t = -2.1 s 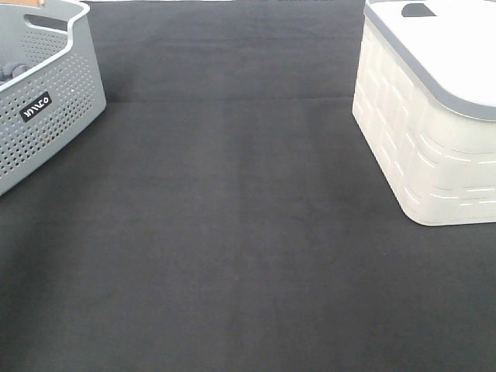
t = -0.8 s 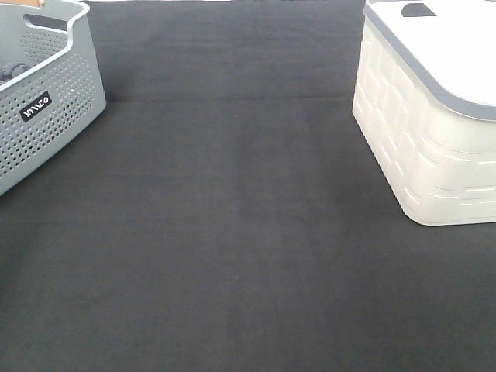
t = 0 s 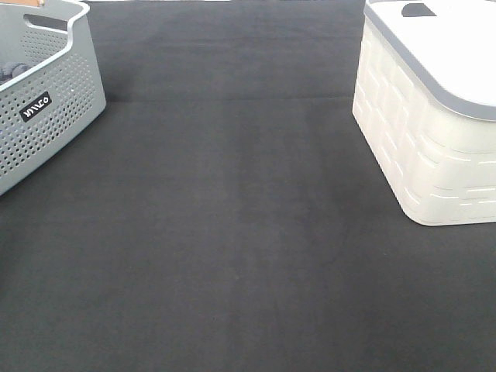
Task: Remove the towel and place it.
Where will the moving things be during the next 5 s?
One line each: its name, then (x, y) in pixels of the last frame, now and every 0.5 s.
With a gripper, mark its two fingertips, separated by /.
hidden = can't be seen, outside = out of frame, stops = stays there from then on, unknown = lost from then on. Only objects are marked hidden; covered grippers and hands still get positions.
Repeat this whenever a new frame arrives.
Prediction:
grey-purple towel: hidden hidden hidden hidden hidden hidden (37, 32) (75, 51) (113, 69) (139, 81) (141, 81)

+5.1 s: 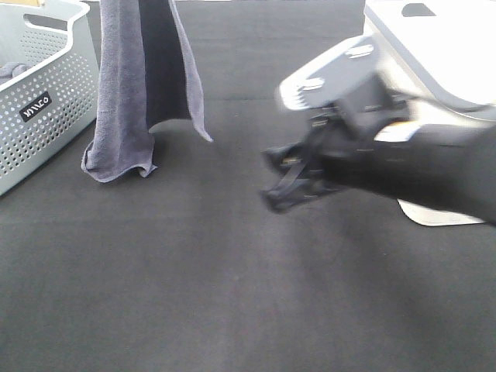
grey-purple towel: (141, 81) (136, 83) (136, 84) (136, 84) (136, 83) (143, 79) (159, 73) (179, 75) (191, 73) (199, 75) (206, 86)
right gripper: (265, 199)/(265, 156) (187, 169)/(197, 139) (160, 157)/(165, 132) (151, 147)/(152, 131) (152, 149)/(155, 138) (143, 137)/(145, 129) (174, 104)/(171, 92) (271, 67)/(267, 57) outside outside outside

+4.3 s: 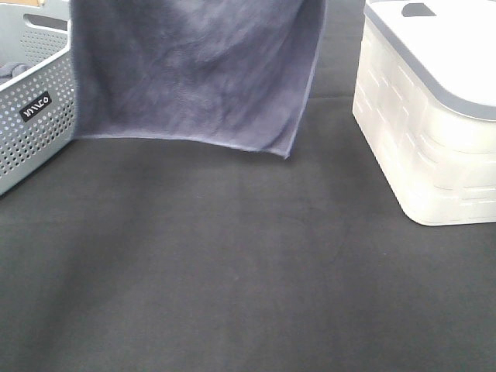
grey-purple towel: (195, 70) (203, 81) (210, 92) (217, 105) (216, 145) (215, 171) (222, 184) (222, 190) stops
left gripper: outside outside outside (116, 64)/(116, 58) (113, 147)/(112, 140) (112, 197)/(110, 191) (124, 196)/(120, 188) (85, 164)/(83, 156) outside outside outside
right gripper: outside outside outside (317, 111)/(312, 91) (328, 210)/(315, 175) (336, 263)/(317, 220) (349, 261)/(323, 229) (372, 214)/(340, 181) (329, 68)/(305, 19) outside outside

